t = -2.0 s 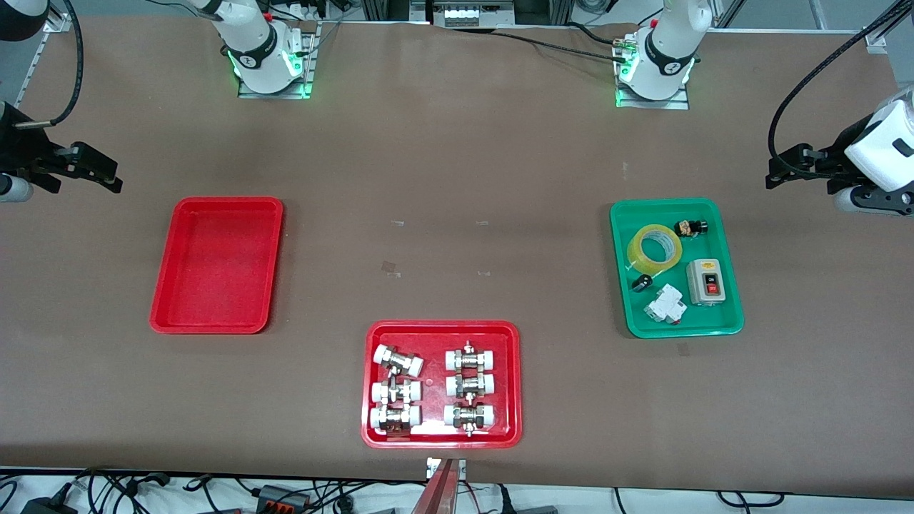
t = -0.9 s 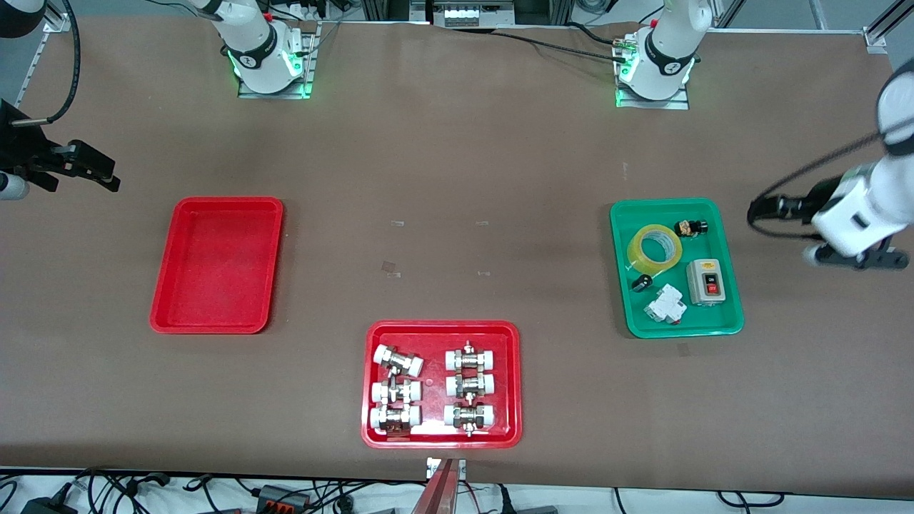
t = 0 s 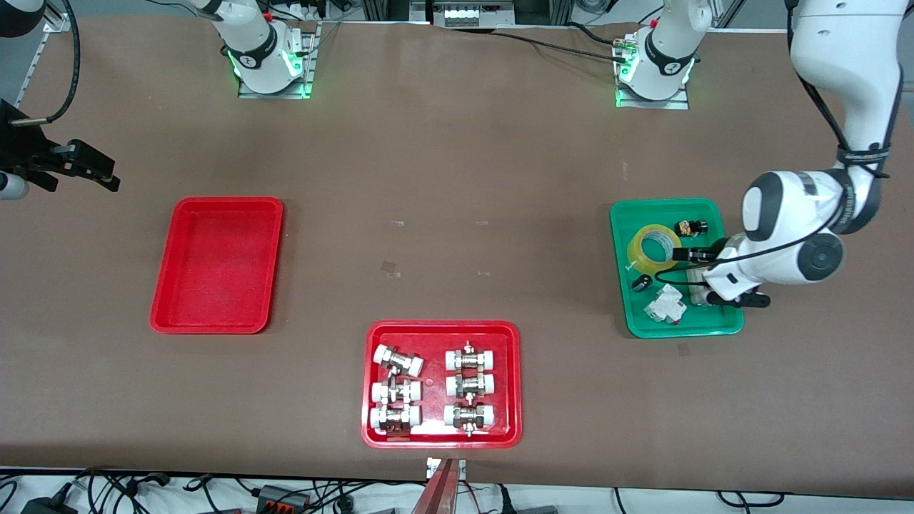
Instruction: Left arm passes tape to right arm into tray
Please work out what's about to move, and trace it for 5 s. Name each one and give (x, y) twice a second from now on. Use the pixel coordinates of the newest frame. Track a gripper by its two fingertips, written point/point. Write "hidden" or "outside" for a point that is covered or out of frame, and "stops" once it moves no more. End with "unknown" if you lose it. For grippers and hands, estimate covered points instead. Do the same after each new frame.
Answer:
yellow tape roll: (654, 250) (654, 250) (654, 249) (654, 249) (654, 248) (661, 239) (621, 233) (550, 238) (475, 247) (414, 249) (379, 245)
robot's left gripper: (675, 255)/(713, 257) (646, 248)/(683, 244) (652, 248)/(689, 244) (656, 246)/(684, 241) (667, 244)/(676, 243) (677, 234)/(686, 233) (649, 231)/(659, 231) (539, 230)/(548, 230) (490, 250)/(499, 251) (424, 244)/(433, 244) (398, 240)/(407, 240)
robot's right gripper: (57, 186)/(114, 187) (57, 186)/(114, 186) (57, 186)/(114, 186) (57, 186)/(114, 186) (57, 186)/(114, 186) (57, 186)/(114, 186) (56, 186)/(113, 186) (97, 201)/(150, 199) (208, 216)/(249, 207) (290, 228)/(318, 213) (323, 248)/(341, 222)

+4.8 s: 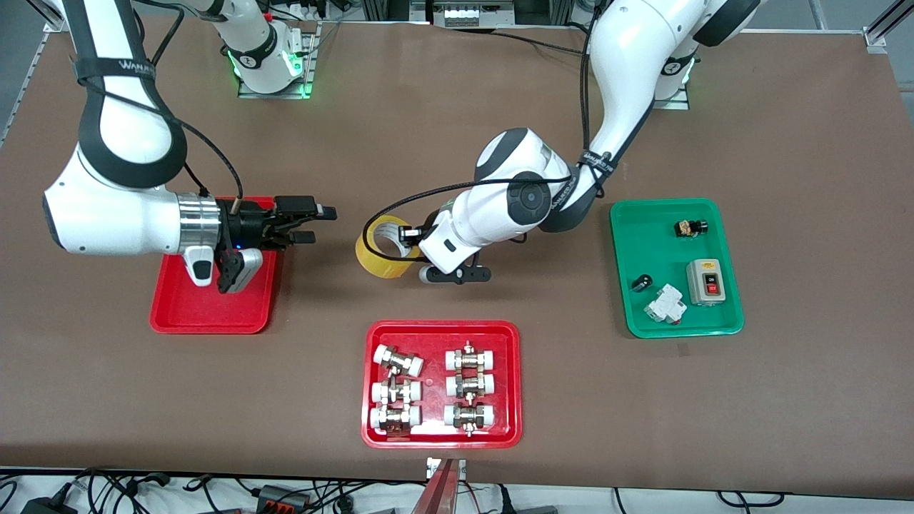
yellow tape roll: (386, 246) (368, 243) (366, 243) (366, 243) (366, 243) (353, 249) (315, 266) (279, 276) (247, 267) (221, 260) (218, 261)
robot's left gripper: (403, 243)/(412, 243) (385, 237)/(394, 237) (383, 237)/(392, 236) (383, 237)/(392, 236) (382, 237)/(391, 236) (382, 251)/(410, 248) (495, 278)/(536, 265) (663, 256)/(703, 232) (733, 234)/(790, 223) (718, 207)/(774, 198) (731, 207)/(788, 200)
robot's right gripper: (315, 237)/(335, 215) (333, 258)/(350, 230) (342, 261)/(360, 232) (344, 255)/(360, 230) (349, 251)/(359, 235) (350, 253)/(360, 237) (320, 266)/(331, 252) (240, 282)/(249, 274) (198, 260)/(201, 257) (206, 257)/(209, 256) (203, 264)/(212, 262)

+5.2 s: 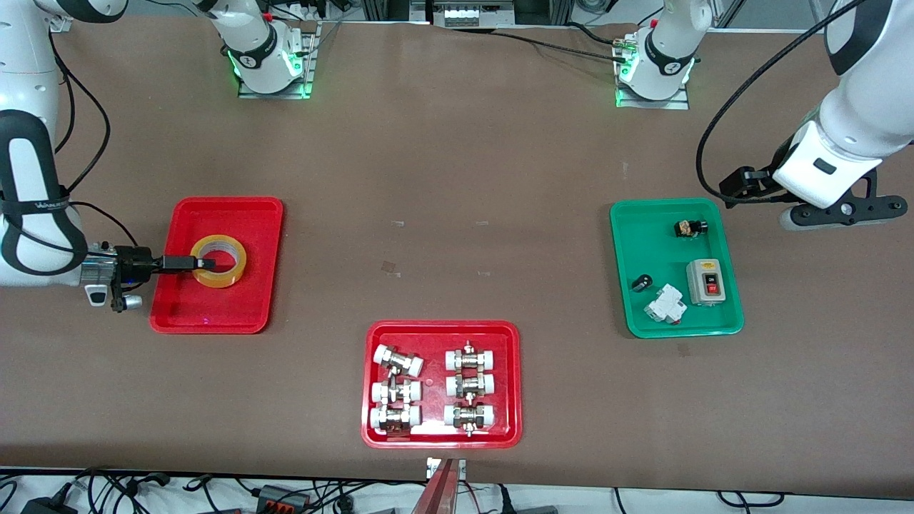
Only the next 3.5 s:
robot's right gripper: (202, 267)/(214, 264) (188, 275)/(211, 268) (142, 278)/(178, 272) (78, 261)/(130, 261) (35, 253)/(93, 256) (25, 246)/(85, 249) (37, 225)/(95, 228) (55, 197)/(110, 199)

